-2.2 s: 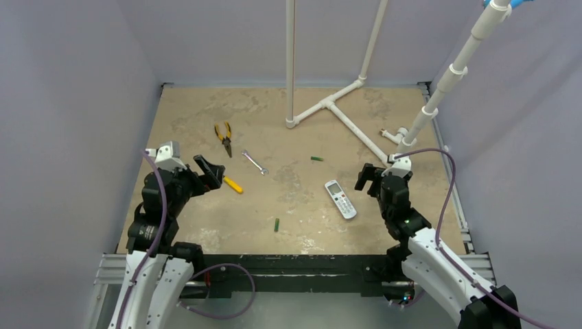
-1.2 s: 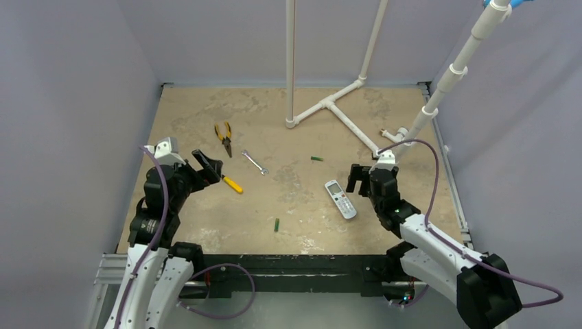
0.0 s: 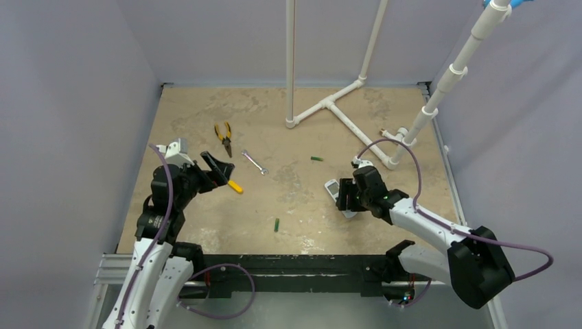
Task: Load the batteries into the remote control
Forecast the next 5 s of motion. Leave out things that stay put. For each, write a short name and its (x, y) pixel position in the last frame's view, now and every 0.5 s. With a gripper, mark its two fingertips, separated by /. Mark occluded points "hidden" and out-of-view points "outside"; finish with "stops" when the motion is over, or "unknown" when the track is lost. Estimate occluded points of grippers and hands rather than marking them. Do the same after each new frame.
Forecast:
white remote control: (340, 199) (335, 194) (325, 196) (316, 199) (309, 196) (295, 178) (280, 167) (276, 166) (276, 163) stops
robot's left gripper: (210, 171)/(232, 164) (211, 169)/(233, 162) (214, 168)/(235, 162) (214, 169)/(235, 163) (218, 169)/(238, 161) (240, 163)/(251, 150) (257, 165)/(266, 150) (260, 164)/(268, 149) (262, 162)/(267, 151) (264, 158)/(268, 149) (265, 158)/(269, 150)
robot's right gripper: (337, 203)/(352, 203) (334, 200)/(339, 200) (324, 204)/(330, 203) (316, 205)/(321, 202) (313, 206)/(318, 202) (298, 184)/(302, 179) (287, 176)/(290, 170) (283, 167)/(287, 161) (285, 166)/(288, 161) (282, 166)/(285, 161) (280, 165)/(283, 160)

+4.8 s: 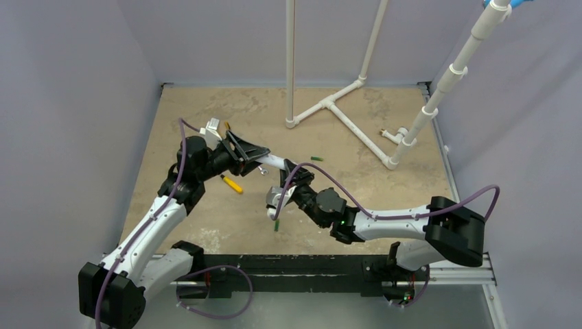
white remote control: (275, 161) (275, 161) (275, 161) (275, 168) (276, 174) (279, 179) (280, 180) (280, 178) (276, 174) (272, 169) (271, 168)
white battery cover: (284, 164) (284, 164) (284, 164) (286, 173) (287, 181) (290, 186) (290, 187) (288, 185) (285, 182) (280, 177) (279, 176)
robot's left gripper: (265, 158)/(268, 150) (266, 157)/(268, 153) (267, 156)/(269, 153) (265, 161)/(267, 160) (270, 173)/(272, 174) (272, 173)/(274, 175) (273, 174)/(275, 175) (274, 173)/(275, 174) (274, 166)/(277, 167) (270, 160)/(273, 162) (269, 161)/(272, 162)
robot's right gripper: (281, 165)/(283, 160) (279, 164)/(281, 159) (272, 181)/(283, 157) (282, 200)/(292, 166) (288, 203)/(298, 169) (285, 192)/(299, 162) (282, 195)/(293, 167) (282, 191)/(287, 178) (278, 188)/(284, 175) (271, 185)/(278, 172) (271, 185)/(278, 173)

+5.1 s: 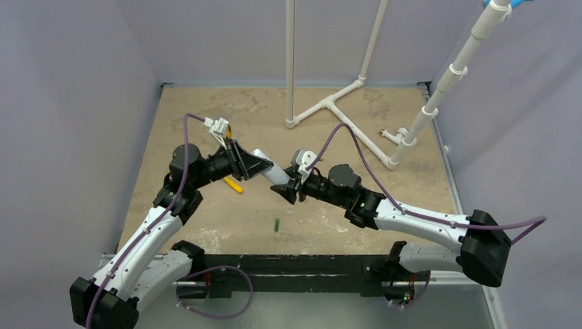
white remote control: (271, 168) (273, 170) (276, 176) (278, 185) (279, 194) (282, 195) (278, 194) (267, 191) (270, 192) (274, 194) (279, 197)
white battery cover: (279, 176) (282, 180) (285, 187) (286, 197) (287, 206) (288, 207) (286, 205) (277, 199) (280, 201) (283, 205) (287, 209)
robot's left gripper: (269, 161)/(272, 162) (270, 161)/(272, 161) (273, 167)/(275, 168) (276, 174)/(278, 176) (277, 185)/(279, 186) (280, 187)/(281, 187) (276, 185)/(277, 185) (261, 182)/(263, 181) (266, 183)/(266, 181) (274, 190)/(275, 189) (275, 188)/(276, 187)
robot's right gripper: (271, 186)/(278, 173) (273, 185)/(279, 172) (284, 200)/(292, 170) (302, 194)/(306, 175) (300, 211)/(299, 190) (296, 212)/(294, 195) (295, 211)/(293, 194) (294, 209)/(292, 192) (294, 207)/(292, 190) (295, 203)/(293, 189) (295, 214)/(291, 195)

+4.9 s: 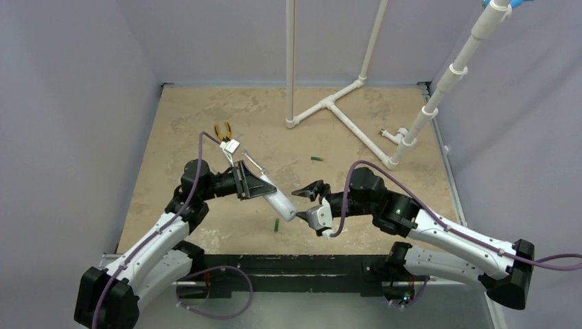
robot's right gripper: (295, 212)/(292, 193) (294, 217)/(289, 199) (293, 213)/(288, 197) (292, 210)/(288, 193) (292, 211)/(288, 193) (293, 212)/(288, 194) (292, 210)/(287, 192) (293, 208)/(290, 190) (294, 208)/(291, 188) (296, 209)/(293, 189) (301, 211)/(302, 184)

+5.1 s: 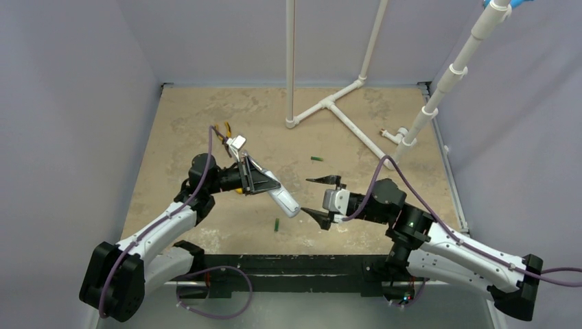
white remote control: (282, 194) (282, 194) (282, 194) (282, 194) (282, 193) (281, 193) (277, 195) (272, 193) stops
white battery cover: (290, 205) (290, 205) (290, 205) (290, 205) (290, 202) (295, 195) (324, 173) (314, 192) hidden (313, 200) (313, 200)
robot's left gripper: (279, 185)/(280, 184) (279, 185)/(280, 184) (280, 183)/(281, 182) (279, 184)/(280, 183) (279, 184)/(280, 183) (280, 184)/(281, 182) (273, 186)/(275, 185) (268, 184)/(270, 183) stops
robot's right gripper: (301, 206)/(306, 179) (279, 204)/(290, 185) (287, 206)/(299, 193) (288, 206)/(296, 196) (291, 205)/(296, 199) (295, 200)/(300, 194) (324, 181)/(331, 179) (311, 201)/(318, 198) (308, 197)/(323, 190) (309, 162)/(322, 150) (312, 174)/(317, 159)

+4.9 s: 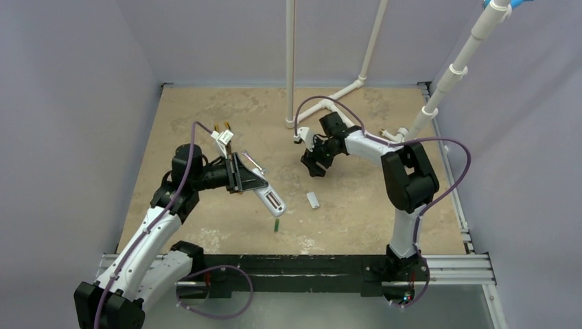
white remote control: (268, 193) (268, 193) (268, 193) (268, 192) (268, 192) (269, 190) (269, 189) (269, 188) (269, 185) (270, 178) (270, 175)
green battery: hidden hidden hidden (317, 147) (317, 148) (315, 152) (313, 145) (310, 133) (302, 162) (307, 182) (310, 191)
robot's left gripper: (265, 182)/(267, 182) (266, 183)/(268, 182) (266, 182)/(268, 182) (266, 181)/(268, 181) (266, 181)/(268, 181) (266, 181)/(268, 180) (267, 179)/(269, 179) (267, 178)/(269, 177) (266, 176)/(268, 175) (267, 168)/(269, 168) (266, 164)/(268, 165)
robot's right gripper: (311, 174)/(316, 160) (313, 167)/(317, 154) (316, 164)/(320, 152) (317, 139)/(322, 127) (317, 150)/(321, 142) (320, 150)/(320, 149) (313, 140)/(314, 139) (312, 138)/(313, 138) (303, 167)/(304, 165) (310, 186)/(310, 184) (313, 195)/(313, 192)

